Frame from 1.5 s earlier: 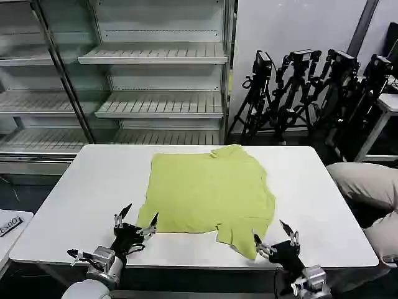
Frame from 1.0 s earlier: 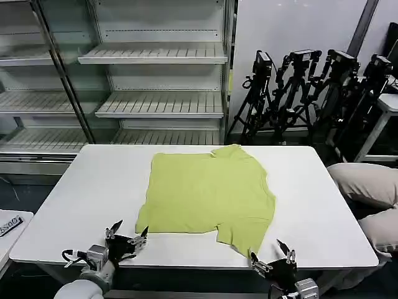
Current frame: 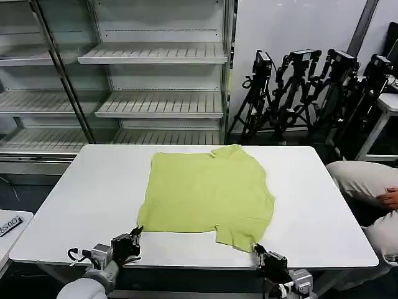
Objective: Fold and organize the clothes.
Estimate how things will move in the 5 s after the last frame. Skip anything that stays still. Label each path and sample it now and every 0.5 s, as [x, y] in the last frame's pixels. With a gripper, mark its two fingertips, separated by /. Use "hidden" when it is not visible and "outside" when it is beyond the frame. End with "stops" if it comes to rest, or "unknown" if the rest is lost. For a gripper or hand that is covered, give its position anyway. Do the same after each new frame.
lime green T-shirt: [210, 194] [209, 188] [208, 183] [208, 178] [208, 177] [208, 177] [208, 177] [208, 178] [209, 178] [207, 185] [199, 202]
robot's left gripper: [141, 225]/[141, 225] [146, 203]/[146, 203] [146, 181]/[146, 181] [148, 178]/[149, 178] [147, 177]/[151, 178] [134, 176]/[153, 180] [136, 187]/[155, 191] [142, 191]/[143, 191] [147, 191]/[148, 191] [140, 199]/[140, 199] [126, 227]/[126, 227]
robot's right gripper: [254, 236]/[254, 236] [252, 205]/[252, 205] [245, 184]/[245, 184] [246, 176]/[246, 176] [251, 175]/[251, 175] [248, 177]/[267, 173] [261, 197]/[270, 195] [264, 203]/[264, 203] [265, 203]/[265, 203] [267, 210]/[267, 210] [265, 228]/[265, 228]

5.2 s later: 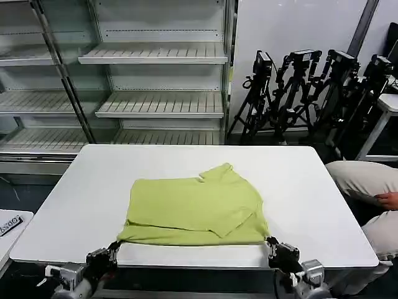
lime green T-shirt: [197, 209] [195, 214] [195, 216] [195, 216] [195, 216] [195, 216] [194, 216] [193, 216] [192, 219] [191, 224] [191, 227]
robot's left gripper: [121, 237]/[121, 237] [94, 235]/[119, 242] [103, 198]/[126, 204] [123, 176]/[143, 180] [123, 177]/[141, 180] [134, 179]/[135, 179] [137, 182]/[137, 182] [134, 180]/[134, 180] [132, 182]/[133, 182] [130, 192]/[131, 192] [132, 202]/[132, 202]
robot's right gripper: [266, 234]/[266, 234] [256, 235]/[279, 227] [242, 194]/[263, 189] [227, 167]/[246, 163] [218, 164]/[235, 160] [226, 167]/[226, 167] [225, 167]/[225, 167] [226, 165]/[226, 165] [233, 169]/[233, 169] [235, 186]/[235, 186] [238, 194]/[238, 194]

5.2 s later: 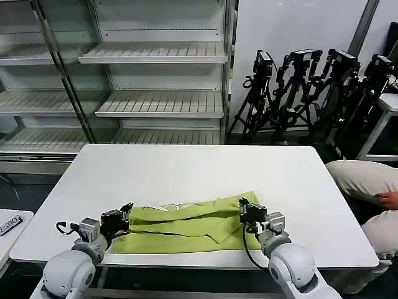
lime green T-shirt: [191, 227] [191, 228] [191, 228] [191, 228] [193, 227] [155, 224] [157, 220] [169, 220] [176, 221] stops
robot's left gripper: [132, 202]/[132, 202] [121, 203]/[142, 208] [117, 203]/[140, 206] [131, 217]/[131, 217] [132, 223]/[132, 223] [98, 216]/[99, 216] [104, 189]/[104, 189] [164, 196]/[164, 196] [174, 189]/[196, 197] [158, 181]/[181, 188] [137, 204]/[159, 207]
robot's right gripper: [239, 196]/[239, 196] [229, 204]/[249, 197] [234, 202]/[255, 195] [238, 202]/[258, 195] [239, 201]/[259, 194] [239, 199]/[261, 192] [244, 195]/[266, 189] [253, 192]/[275, 186] [266, 187]/[289, 181] stops

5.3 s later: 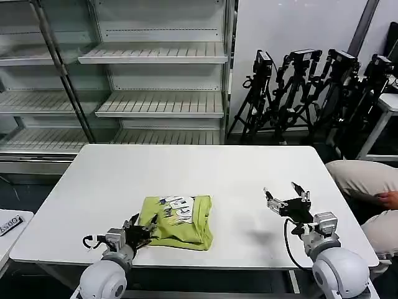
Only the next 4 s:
lime green T-shirt: [175, 222] [145, 218] [108, 214] [136, 215] [163, 216] [195, 219] [226, 222] stops
robot's left gripper: [147, 212]/[147, 212] [144, 216]/[145, 216] [98, 204]/[99, 204] [83, 178]/[84, 178] [171, 202]/[184, 211] [208, 187]/[231, 199] [206, 178]/[231, 188] [162, 170]/[185, 177] [134, 161]/[158, 168]
robot's right gripper: [267, 186]/[289, 181] [265, 187]/[287, 182] [263, 186]/[285, 180] [263, 187]/[286, 181] [266, 182]/[289, 176] [269, 173]/[292, 167] [271, 170]/[294, 165] [282, 168]/[305, 163] [291, 169]/[314, 164]

